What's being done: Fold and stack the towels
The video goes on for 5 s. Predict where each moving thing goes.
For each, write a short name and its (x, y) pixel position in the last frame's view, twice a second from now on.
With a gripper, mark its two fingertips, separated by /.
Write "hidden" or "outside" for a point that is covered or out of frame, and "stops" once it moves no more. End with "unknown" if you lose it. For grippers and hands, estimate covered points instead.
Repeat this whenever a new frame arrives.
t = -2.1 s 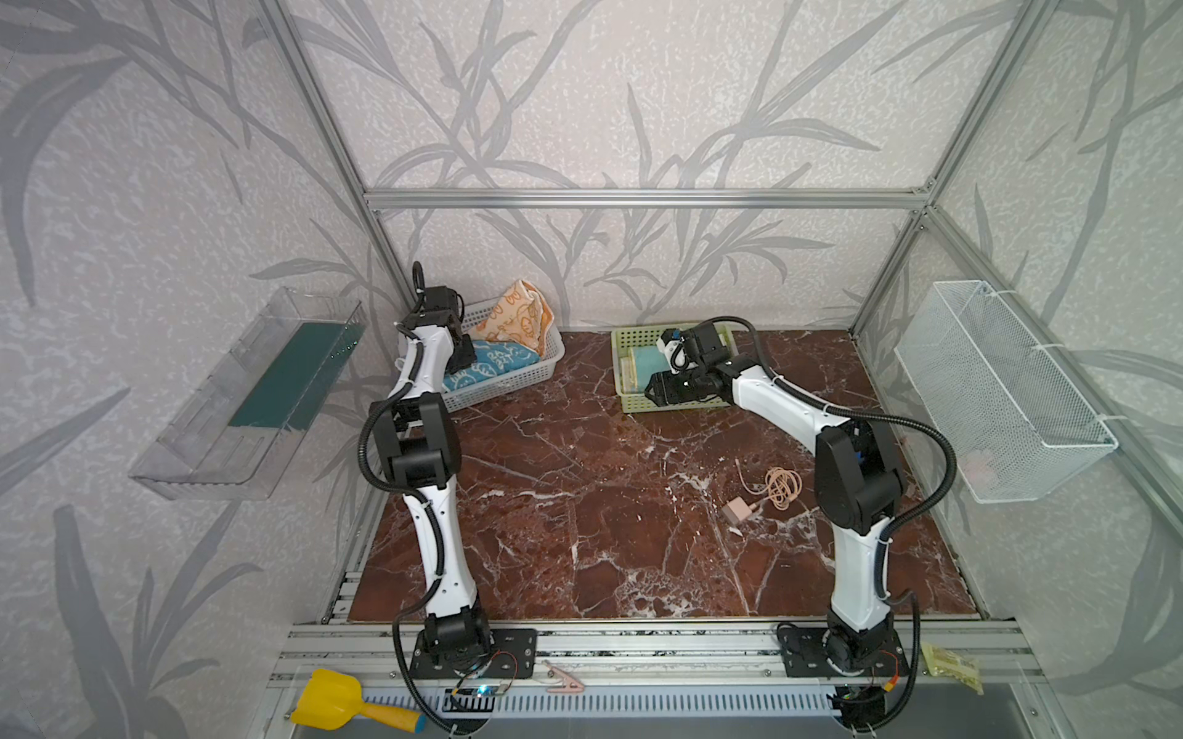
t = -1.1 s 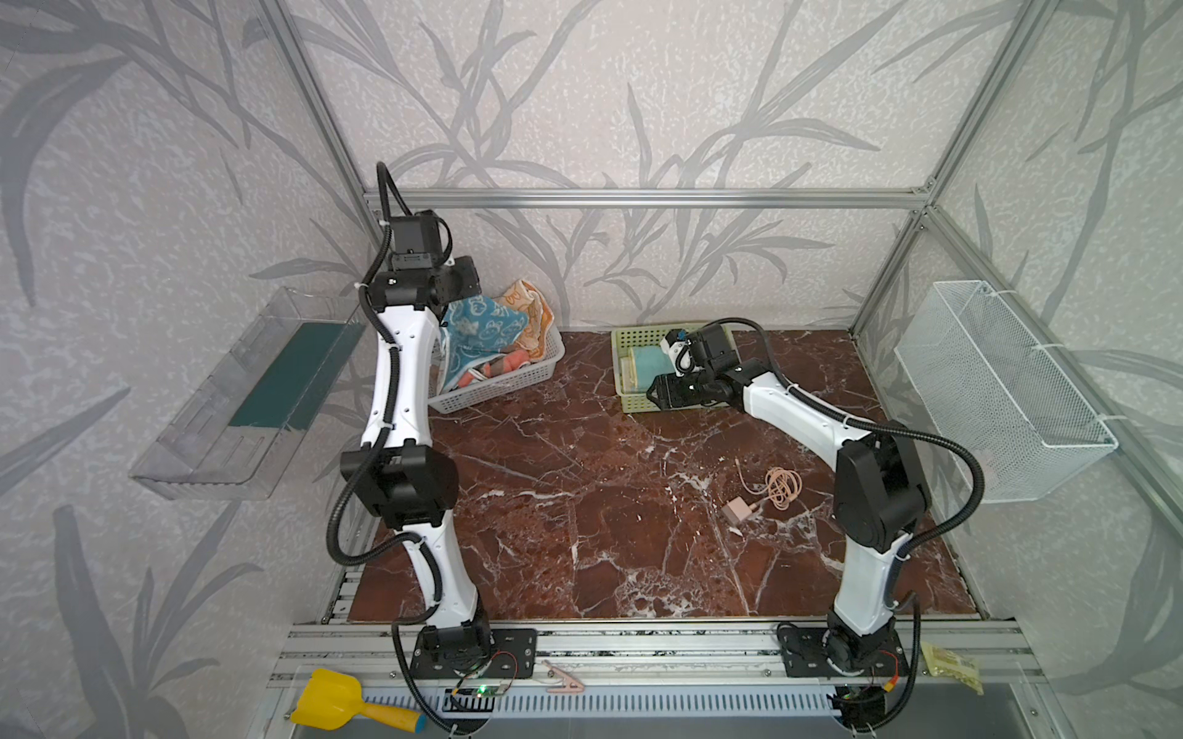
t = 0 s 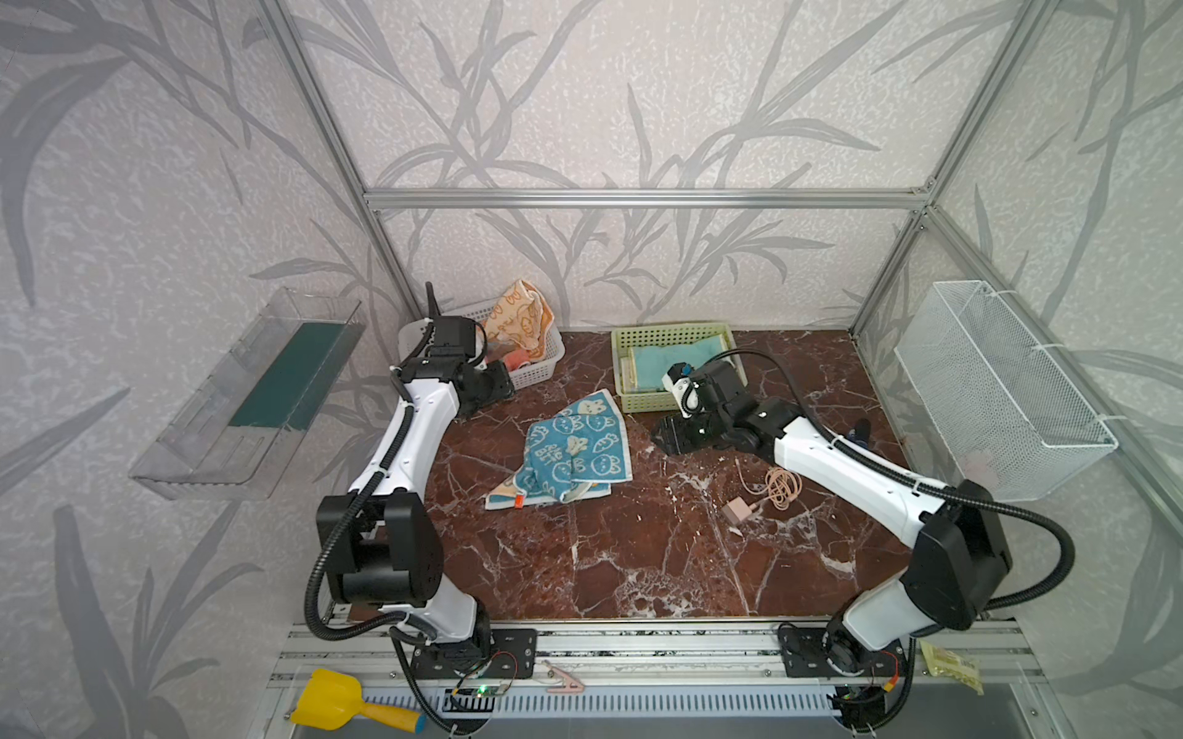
blue rabbit towel: (569, 453) (568, 454) (575, 460) (592, 478) (599, 497) (601, 500) (601, 497) (601, 501) (609, 489) (625, 453) (625, 424)
robot's left gripper: (494, 394)/(516, 384) (498, 480)/(513, 472) (559, 468)/(571, 463) (578, 533)/(593, 530) (598, 441)/(623, 441) (611, 424)/(634, 427) (611, 419)/(633, 422) (607, 428)/(627, 431) (610, 431)/(610, 431) (594, 379)/(594, 379) (551, 365)/(551, 365)
robot's right gripper: (650, 438)/(672, 432) (608, 502)/(626, 492) (603, 467)/(613, 462) (647, 506)/(655, 502) (662, 495)/(684, 492) (649, 501)/(669, 500) (654, 498)/(664, 498) (653, 499)/(666, 498) (678, 499)/(679, 499) (691, 430)/(692, 430) (736, 350)/(738, 349)

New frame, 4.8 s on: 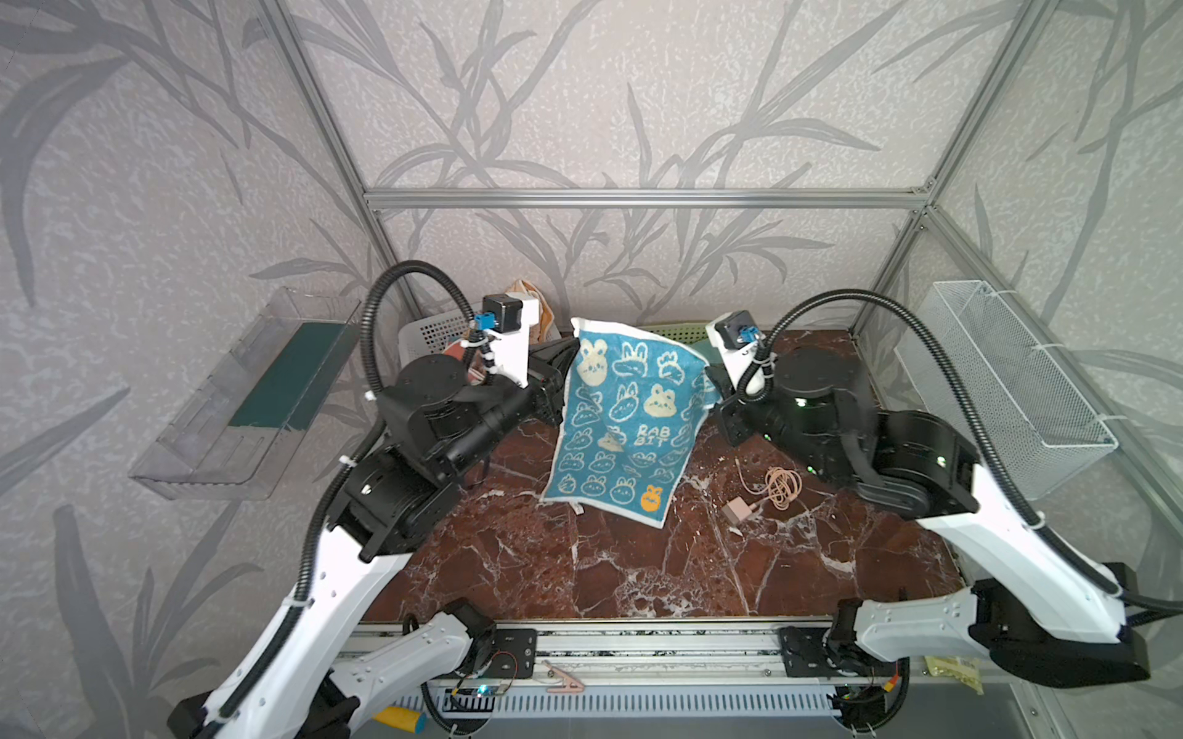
blue rabbit towel: (630, 419) (616, 433) (614, 453) (621, 474) (624, 474) (628, 460) (601, 442) (606, 475) (618, 501) (607, 497) (606, 486)
robot's left gripper: (574, 361)/(574, 361) (510, 372)/(510, 372) (533, 359)/(533, 359) (545, 390)/(545, 390) (553, 392)/(553, 392) (577, 371)/(577, 371) (535, 374)/(535, 374) (478, 428)/(478, 428) (530, 401)/(530, 401) (545, 389)/(545, 389) (548, 369)/(548, 369)
robot's right gripper: (708, 370)/(710, 369) (735, 340)/(737, 339) (680, 337)/(681, 336) (615, 393)/(615, 392) (622, 397)/(623, 397) (654, 371)/(654, 370) (683, 386)/(684, 385) (698, 420)/(699, 418) (689, 380)/(690, 379) (647, 396)/(648, 395) (646, 372)/(646, 371)

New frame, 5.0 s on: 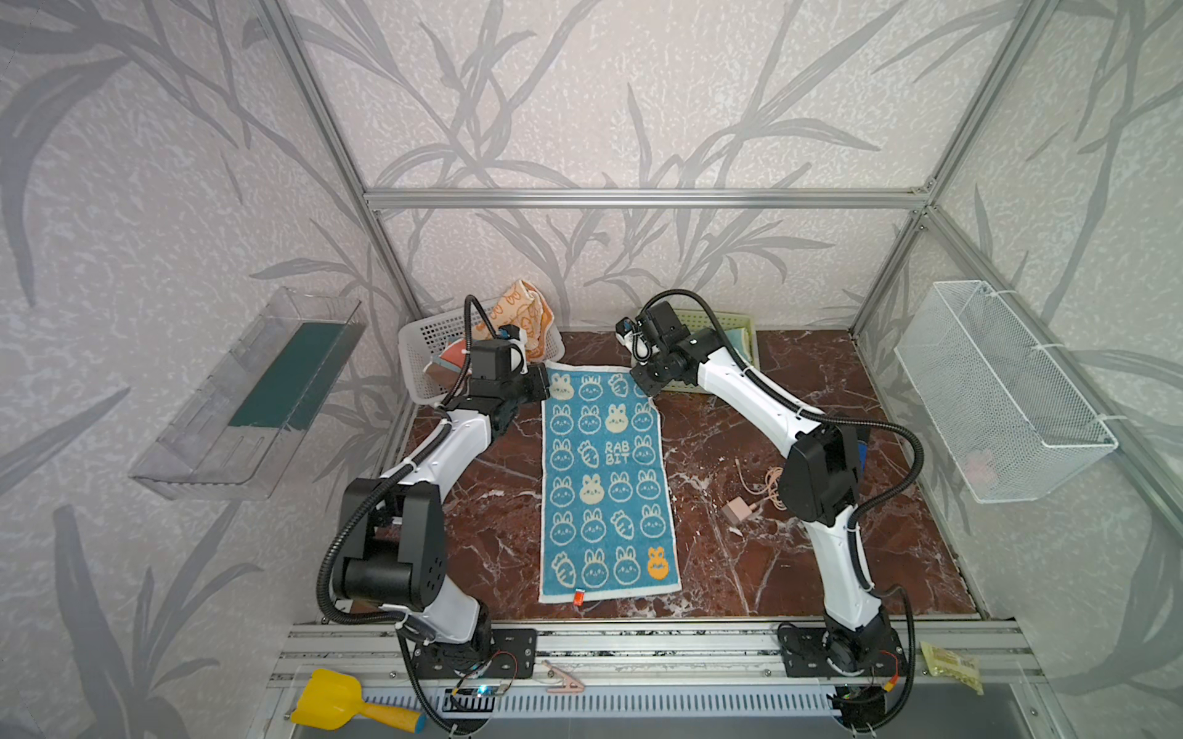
blue rabbit towel: (606, 486) (606, 491) (605, 498) (604, 508) (604, 515) (604, 516) (606, 518) (609, 519) (617, 523) stops
robot's left gripper: (547, 372)/(547, 372) (550, 386)/(550, 386) (545, 428)/(545, 428) (545, 476)/(545, 476) (538, 477)/(538, 477) (536, 524)/(536, 524) (527, 531)/(534, 525) (549, 505)/(558, 501) (579, 508)/(591, 507) (563, 558)/(579, 560) (579, 529)/(585, 529)
robot's right gripper: (645, 373)/(646, 372) (650, 382)/(651, 381) (651, 445)/(652, 444) (659, 495)/(659, 494) (652, 508)/(653, 508) (654, 539)/(655, 539) (660, 564)/(670, 552) (657, 556)/(670, 542) (610, 514)/(620, 507) (600, 504)/(611, 498) (601, 504)/(611, 498)

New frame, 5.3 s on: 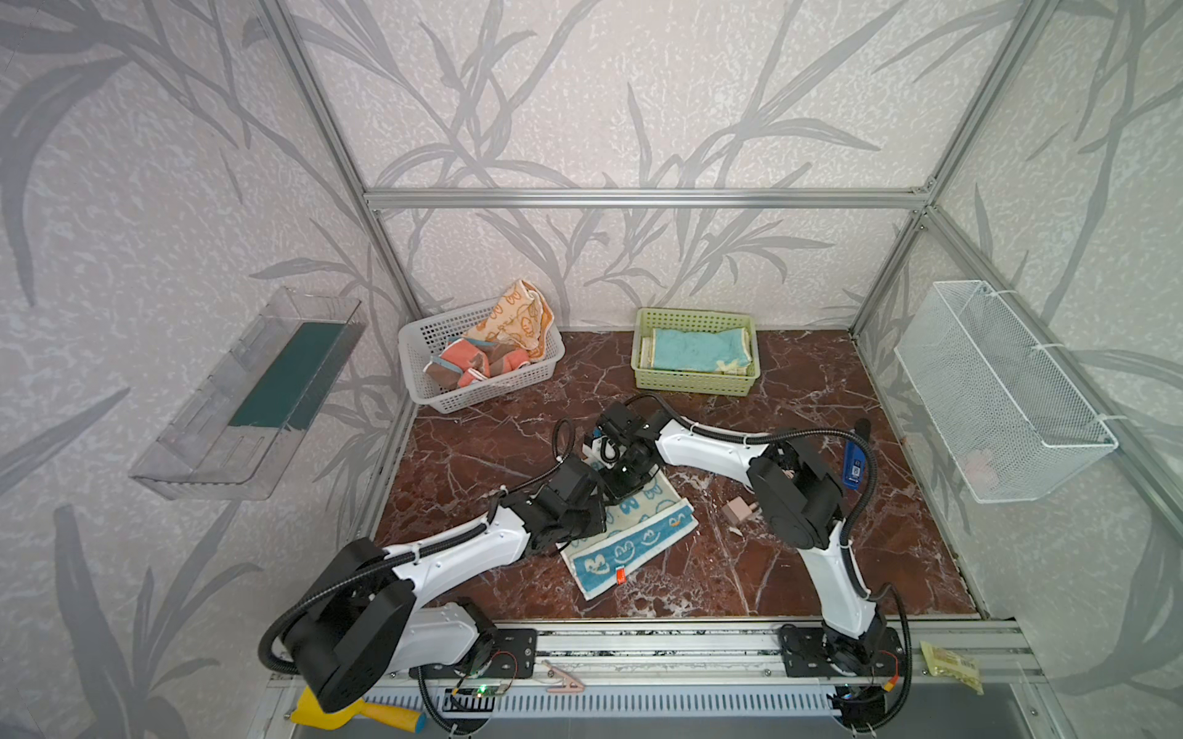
blue rabbit towel: (619, 525) (619, 523) (623, 517) (628, 517) (632, 528) (626, 519) (620, 510) (612, 494) (603, 478) (597, 477) (594, 488)
robot's left gripper: (602, 521)/(603, 521) (617, 540)/(620, 540) (631, 571)/(638, 573) (544, 493)/(564, 484) (545, 491)/(562, 479) (561, 477)/(567, 472) (565, 457)/(565, 457) (560, 407)/(560, 407) (551, 449)/(551, 449) (539, 432)/(539, 432) (536, 480)/(536, 480)
robot's right gripper: (601, 504)/(611, 498) (604, 501)/(614, 497) (605, 499)/(618, 493) (632, 493)/(647, 486) (638, 497)/(654, 490) (654, 446)/(673, 443) (659, 447)/(663, 447) (658, 417)/(659, 417) (659, 437)/(660, 437) (650, 445)/(651, 445) (650, 481)/(650, 480)

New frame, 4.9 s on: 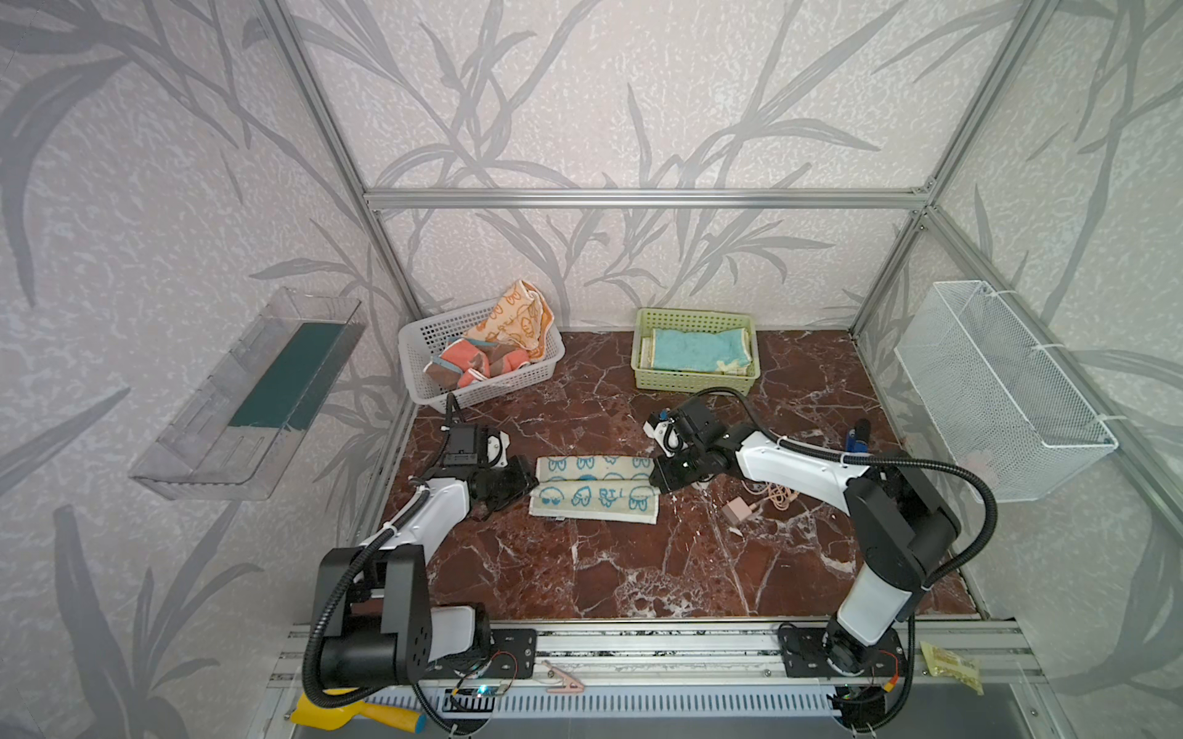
blue rabbit towel: (595, 488) (591, 490) (591, 490) (580, 490) (607, 404) (639, 338) (693, 347) stops
robot's left gripper: (538, 480)/(538, 480) (522, 489)/(534, 481) (530, 489)/(540, 484) (552, 501)/(563, 498) (559, 440)/(569, 436) (580, 408)/(590, 404) (587, 418)/(596, 413) (591, 421)/(600, 417) (588, 423)/(598, 420) (533, 314)/(550, 310) (467, 340)/(493, 334)
robot's right gripper: (651, 481)/(652, 481) (641, 494)/(660, 488) (645, 493)/(671, 492) (622, 481)/(628, 481) (615, 398)/(617, 398) (682, 322)/(683, 322) (726, 352)/(727, 352) (735, 342)/(737, 342) (733, 334)/(755, 331) (733, 324)/(759, 322) (685, 361)/(710, 358)

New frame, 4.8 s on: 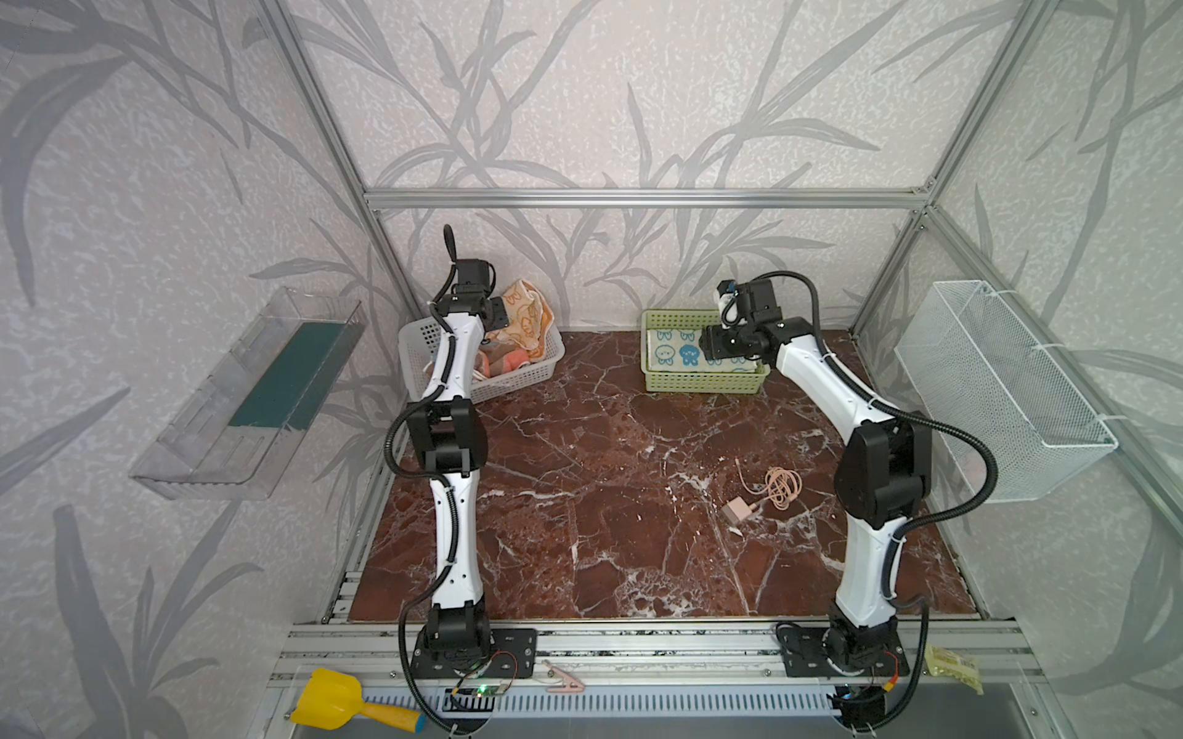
coral bear towel: (479, 362) (479, 362) (481, 346) (504, 333) (599, 365) (641, 506) (641, 506) (626, 511) (601, 519) stops
robot's left gripper: (480, 316)/(503, 310) (462, 348)/(483, 343) (473, 330)/(473, 330) (487, 261)/(487, 261) (532, 277)/(532, 277) (536, 430)/(554, 429) (613, 461)/(627, 465) (584, 492)/(599, 493) (569, 474)/(589, 474) (634, 443)/(658, 449) (646, 437)/(666, 444)
robot's right gripper: (701, 342)/(727, 339) (676, 363)/(700, 360) (680, 365)/(704, 363) (687, 365)/(711, 364) (694, 370)/(719, 368) (699, 432)/(723, 432) (693, 474)/(714, 474) (633, 473)/(653, 470) (637, 463)/(659, 458) (701, 535)/(728, 532) (695, 538)/(720, 534)

